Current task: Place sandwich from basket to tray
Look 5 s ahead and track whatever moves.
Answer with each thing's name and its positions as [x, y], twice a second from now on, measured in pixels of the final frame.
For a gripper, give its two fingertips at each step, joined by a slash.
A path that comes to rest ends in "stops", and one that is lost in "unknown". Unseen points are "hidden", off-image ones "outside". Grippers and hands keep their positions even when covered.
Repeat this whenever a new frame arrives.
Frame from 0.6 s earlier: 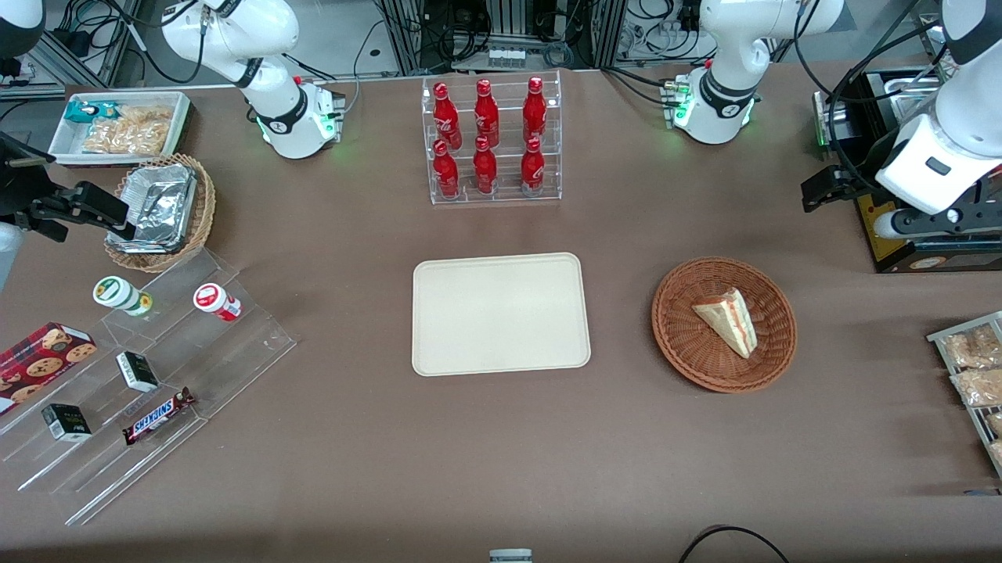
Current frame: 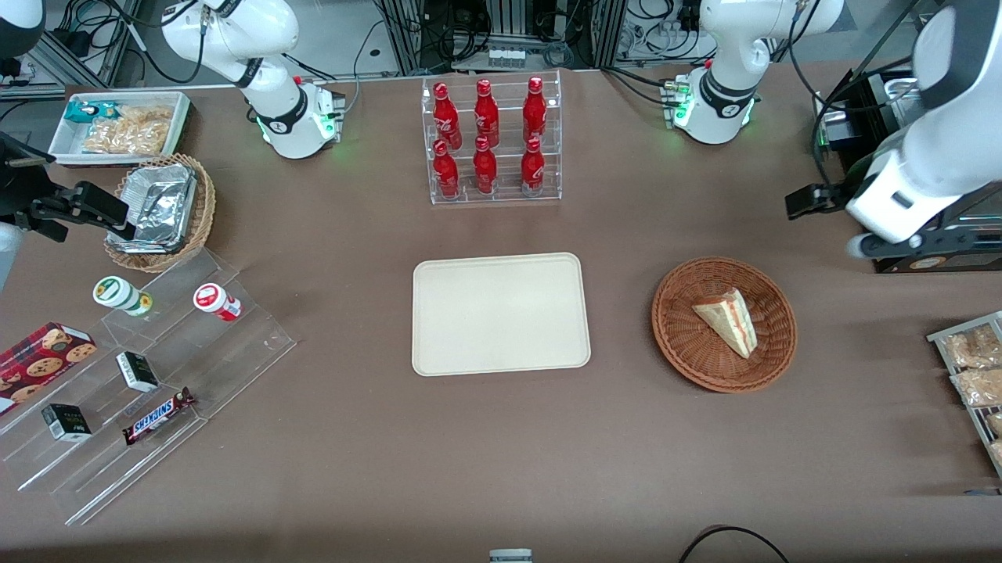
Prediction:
wrapped triangular sandwich: [728, 321] [728, 321] [728, 321] [728, 321] [728, 321] [728, 321] [730, 321] [722, 318] [664, 316] [582, 321] [532, 320]
gripper: [792, 214]/[852, 209] [760, 256]/[813, 251] [738, 290]/[785, 285] [729, 304]/[766, 282] [730, 310]/[757, 279] [721, 315]/[747, 285] [721, 314]/[738, 292] [722, 306]/[730, 297] [670, 296]/[677, 293] [580, 297]/[587, 295] [527, 300]/[533, 299]

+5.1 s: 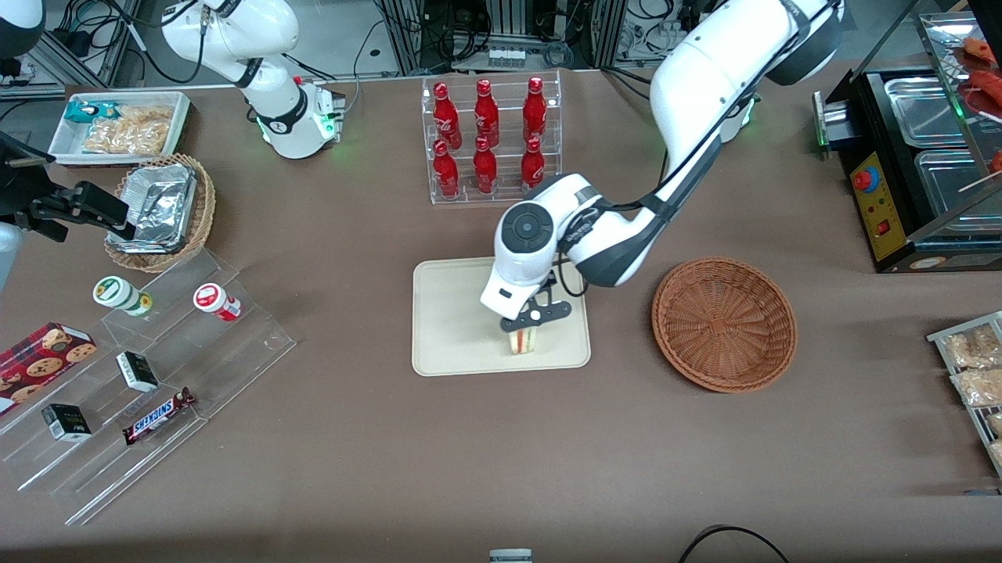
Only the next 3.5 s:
gripper: [518, 298]/[524, 297] [501, 292]/[507, 290] [497, 298]/[516, 292] [481, 298]/[525, 285] [552, 297]/[599, 281] [645, 280]/[697, 269] [724, 257]/[781, 250] [763, 233]/[823, 228]

